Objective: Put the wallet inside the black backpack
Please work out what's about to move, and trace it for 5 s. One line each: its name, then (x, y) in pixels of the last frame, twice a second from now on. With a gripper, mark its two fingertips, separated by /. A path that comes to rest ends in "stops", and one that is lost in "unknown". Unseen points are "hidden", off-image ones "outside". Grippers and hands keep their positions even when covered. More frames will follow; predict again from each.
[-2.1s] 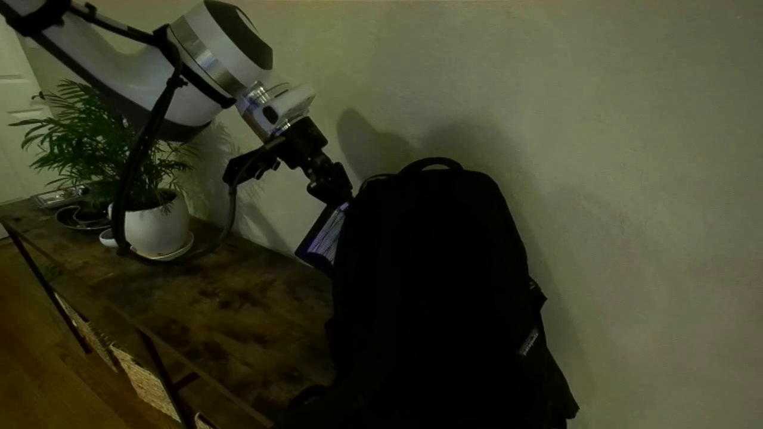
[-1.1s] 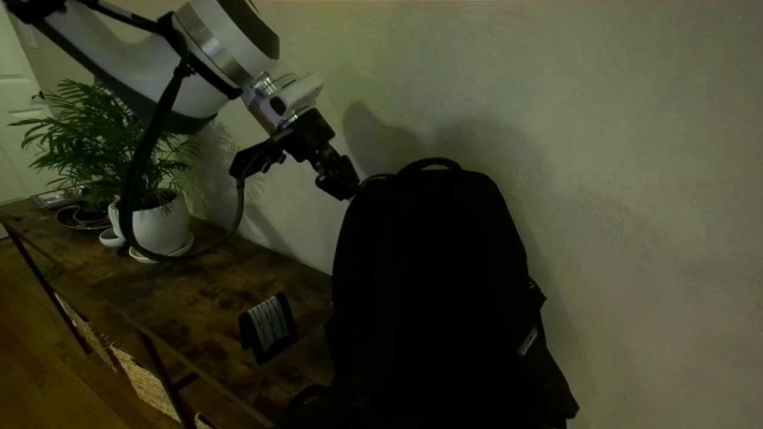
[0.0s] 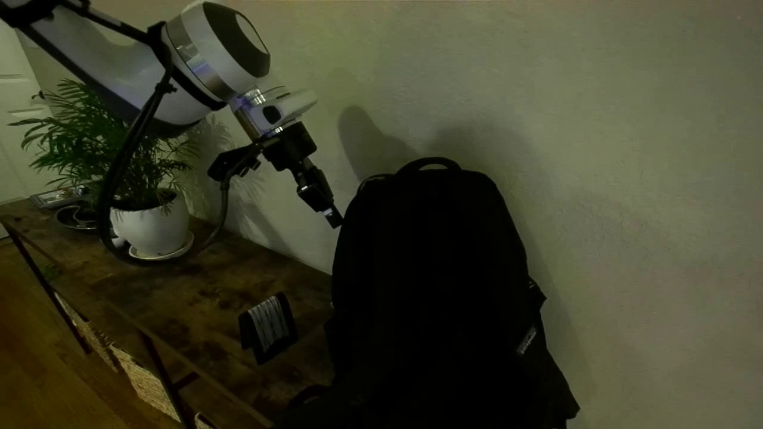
gripper: (338, 225)/(338, 224) (313, 240)/(313, 239) (299, 259)/(299, 258) (291, 263)/(291, 263) (281, 274)/(280, 273) (284, 284)/(273, 277) (290, 282)/(264, 270) (288, 285)/(260, 273) (284, 294)/(255, 280) (284, 300)/(255, 286) (284, 304)/(254, 290)

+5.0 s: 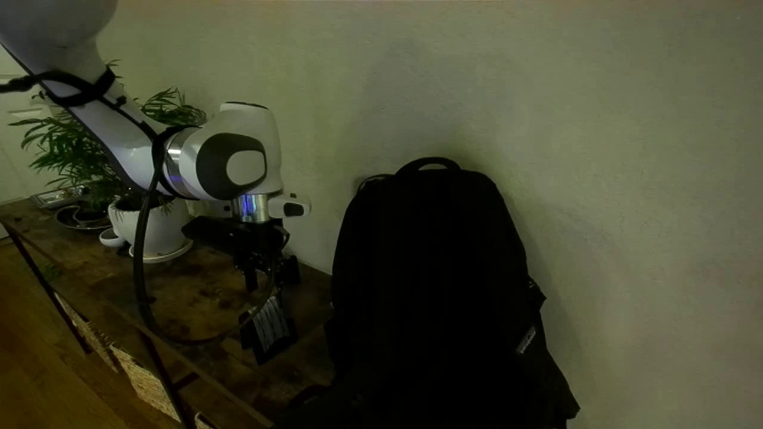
black wallet with gray stripes: (268, 328) (268, 328) (268, 328) (268, 328) (268, 328) (279, 321) (290, 314) (298, 306) (301, 294) (305, 283) (315, 267)
gripper: (284, 304)/(254, 290) (288, 305)/(258, 292) (289, 313)/(259, 298) (286, 318)/(257, 301) (281, 319)/(263, 308) (276, 314)/(271, 311) (285, 307)/(281, 305) (308, 297)/(304, 294) (313, 279)/(309, 276) (308, 268)/(304, 266) (315, 257)/(312, 255)

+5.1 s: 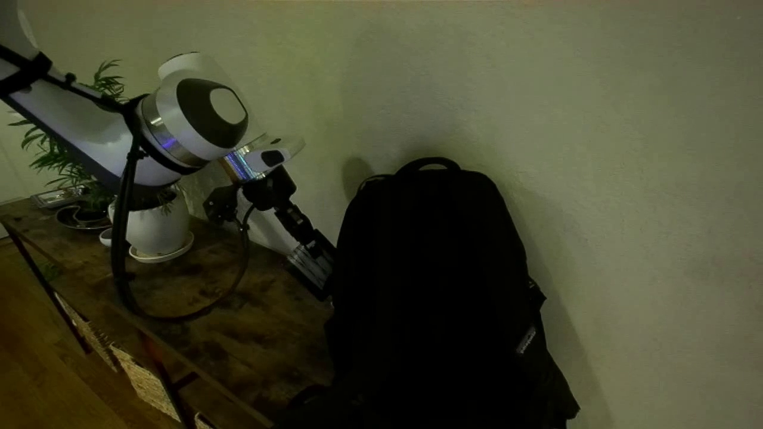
black wallet with gray stripes: (317, 265) (318, 251) (321, 238) (310, 231) (312, 224) (318, 217) (312, 209) (310, 199) (314, 199) (326, 196) (340, 193)
gripper: (316, 255)/(314, 253) (321, 240)/(319, 238) (322, 228)/(320, 227) (310, 220)/(308, 219) (312, 213)/(311, 212) (319, 206)/(319, 205) (311, 197)/(311, 196) (307, 187)/(307, 186) (310, 186)/(311, 186) (324, 184)/(324, 183) (340, 182)/(340, 181)

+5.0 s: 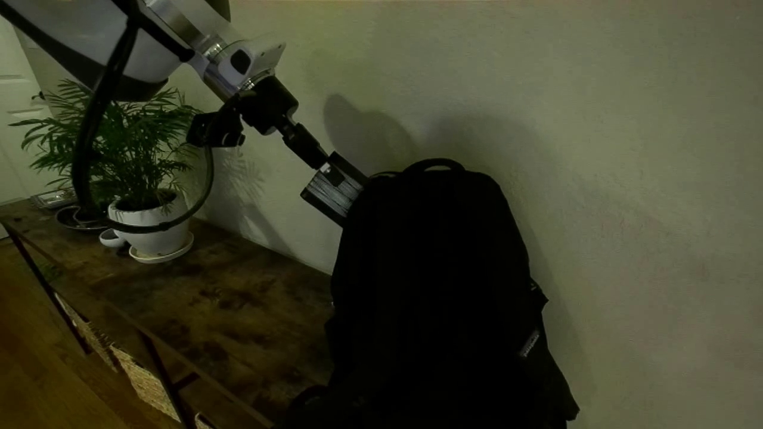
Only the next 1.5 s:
black wallet with gray stripes: (340, 193) (351, 200) (355, 209) hidden
gripper: (340, 182)/(340, 181) (354, 193)/(354, 192) (359, 203)/(359, 201) (360, 203)/(358, 195)

